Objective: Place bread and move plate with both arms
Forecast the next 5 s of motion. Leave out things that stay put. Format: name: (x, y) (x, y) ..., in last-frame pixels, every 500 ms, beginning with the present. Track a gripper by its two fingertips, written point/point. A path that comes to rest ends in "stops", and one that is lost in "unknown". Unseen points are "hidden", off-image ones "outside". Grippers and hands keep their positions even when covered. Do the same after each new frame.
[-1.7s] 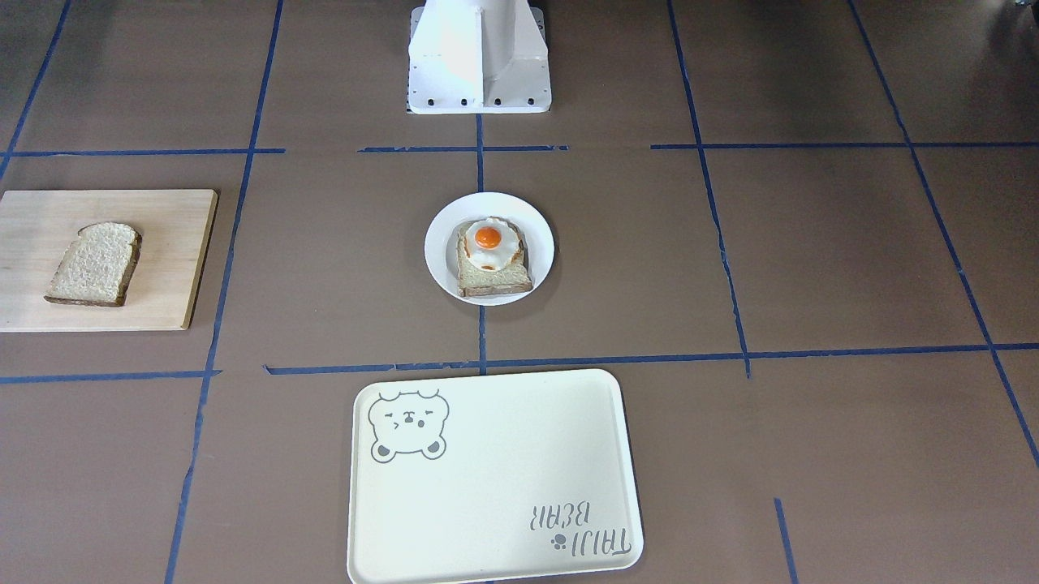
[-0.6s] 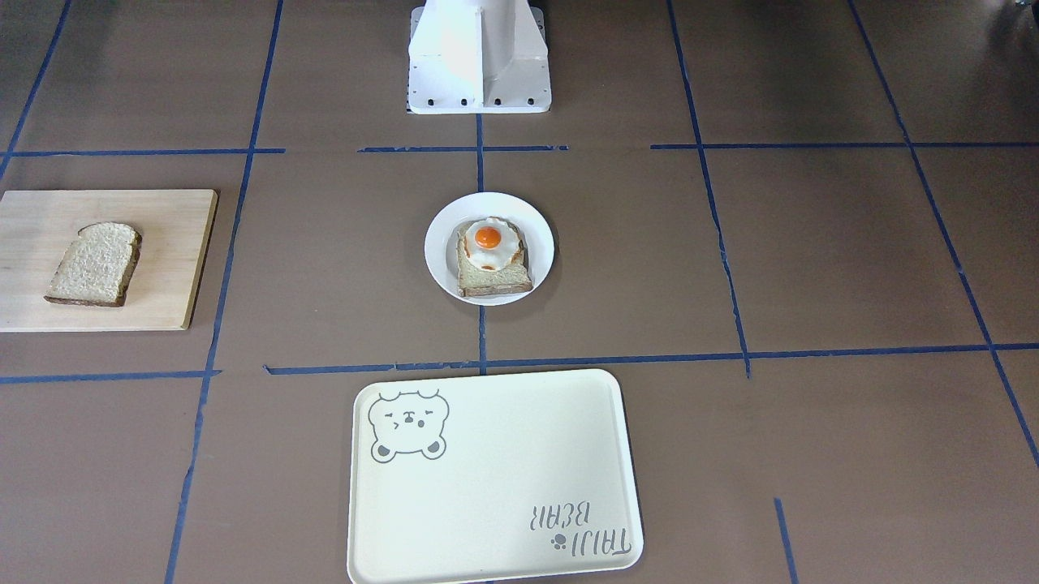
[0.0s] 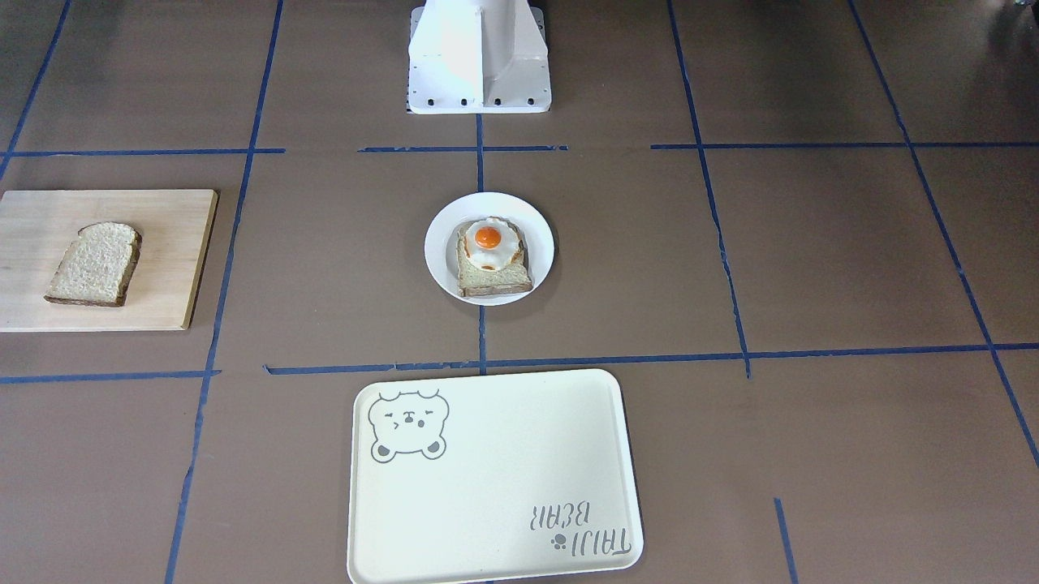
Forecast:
robot's right gripper: outside outside outside (42, 259)/outside (74, 262)/(21, 264) (84, 262)/(32, 267) (87, 261)/(35, 267) (90, 261)/(38, 266) (88, 262)/(42, 267) (76, 266)/(65, 267) (73, 263)/(69, 263)

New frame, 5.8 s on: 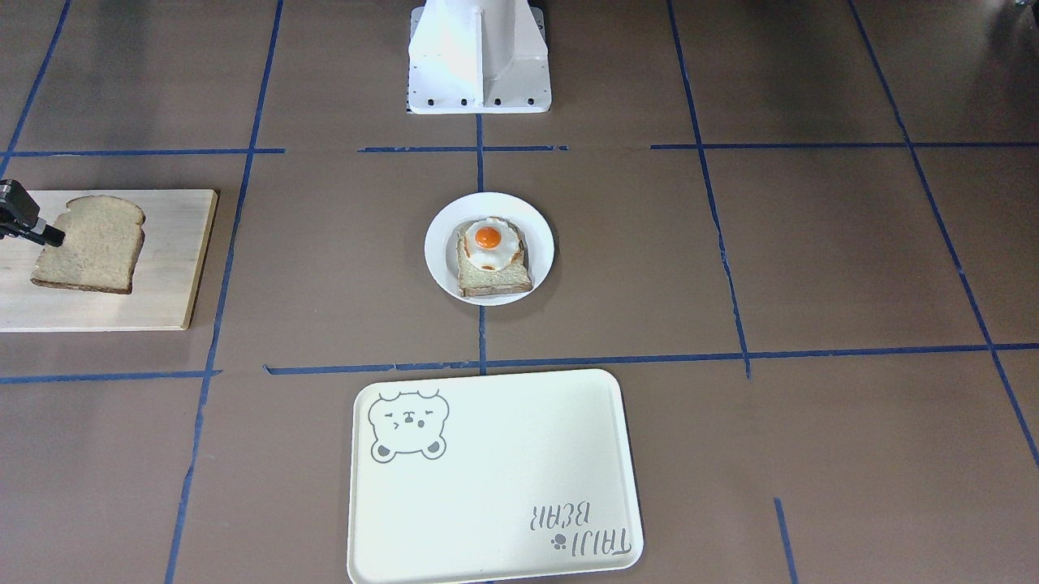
plain bread slice: (91, 245) (227, 237) (363, 229) (478, 224) (484, 233) (490, 242) stops
robot's left gripper: outside outside outside outside outside outside outside outside outside/(997, 211) (904, 242)/(853, 232) (781, 252)/(734, 243)
robot's right gripper: (62, 242)/(59, 243) (185, 262)/(182, 263) (396, 237)/(393, 238) (454, 217)/(451, 218) (459, 229)/(456, 230) (462, 238)/(459, 239) (475, 238)/(457, 246) (471, 238)/(425, 256) (407, 260)/(351, 271) (314, 258)/(243, 268) (191, 272)/(111, 288)

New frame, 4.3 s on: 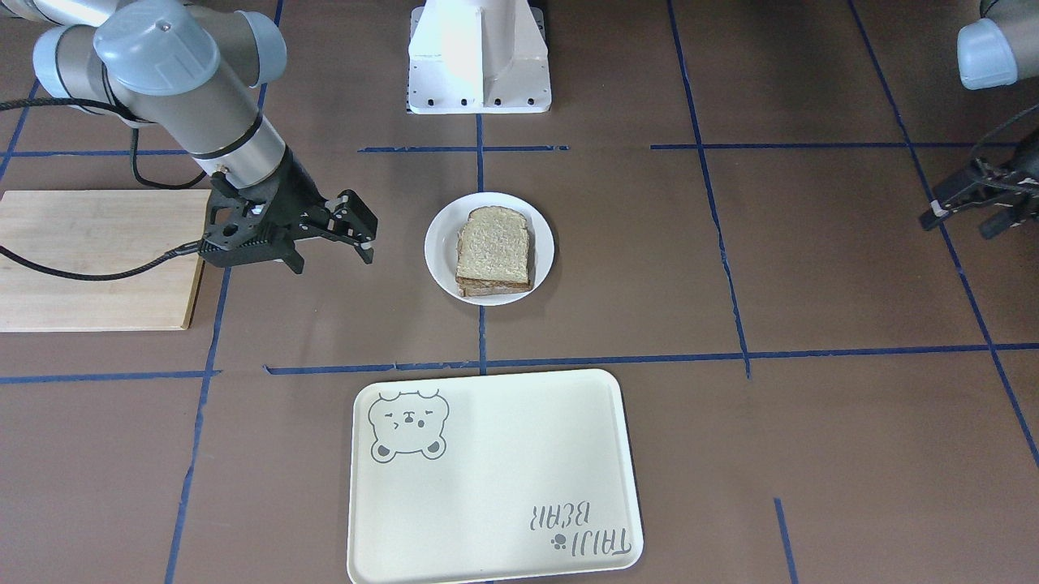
plain bread slice: (494, 247) (494, 247) (494, 247) (494, 247) (494, 247) (494, 247) (491, 247) (485, 249) (478, 251) (469, 253) (449, 254)
round white plate: (489, 248) (489, 248) (489, 248) (489, 248) (489, 248) (489, 248) (487, 249) (481, 250) (475, 251) (468, 251) (456, 250)
egg-topped bread slice: (494, 260) (494, 260) (494, 260) (494, 260) (494, 260) (494, 260) (492, 260) (487, 261) (481, 262) (474, 263) (458, 263)
robot's left gripper: (979, 234)/(923, 226) (837, 246)/(789, 235) (719, 257)/(675, 248) (603, 251)/(567, 246) (565, 253)/(536, 251) (555, 252)/(532, 250) (551, 252)/(531, 250) (542, 250)/(523, 249) (531, 248)/(519, 247) (520, 245)/(514, 244) (501, 237)/(499, 237)
robot's right gripper: (364, 257)/(300, 267) (251, 267)/(175, 280) (136, 274)/(55, 291) (103, 274)/(23, 291) (103, 276)/(23, 293) (102, 277)/(22, 294) (102, 277)/(22, 293) (99, 277)/(19, 294) (95, 274)/(15, 291) (90, 273)/(11, 289) (85, 273)/(5, 290)

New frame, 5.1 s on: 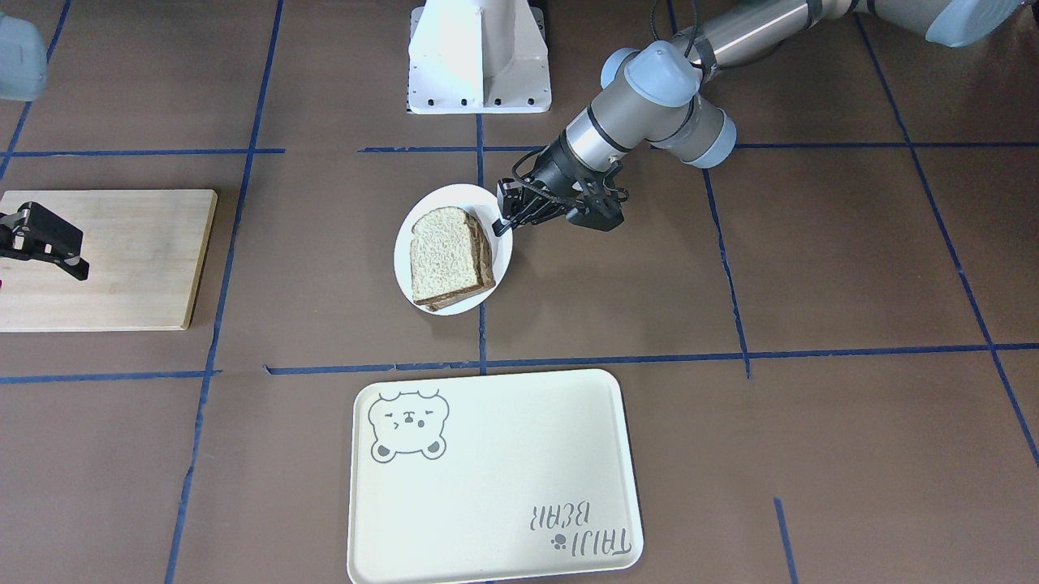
plain bread slice: (445, 255) (445, 272) (452, 315) (474, 423) (498, 478) stops
round white plate: (453, 250) (446, 264) (448, 305) (470, 412) (497, 462) stops
egg-topped bread slice: (455, 263) (454, 278) (460, 320) (484, 428) (508, 479) stops
robot's left gripper: (498, 235)/(496, 234) (491, 231)/(489, 230) (497, 272)/(495, 271) (513, 373)/(512, 373) (537, 423)/(536, 424) (536, 427)/(534, 428) (587, 434)/(557, 448) (712, 418)/(678, 435) (933, 411)/(894, 418) outside outside
robot's right gripper: (84, 273)/(4, 290) (79, 275)/outside (73, 277)/outside (66, 279)/outside (66, 279)/outside (64, 278)/outside (61, 278)/outside (55, 282)/outside (19, 290)/outside outside outside

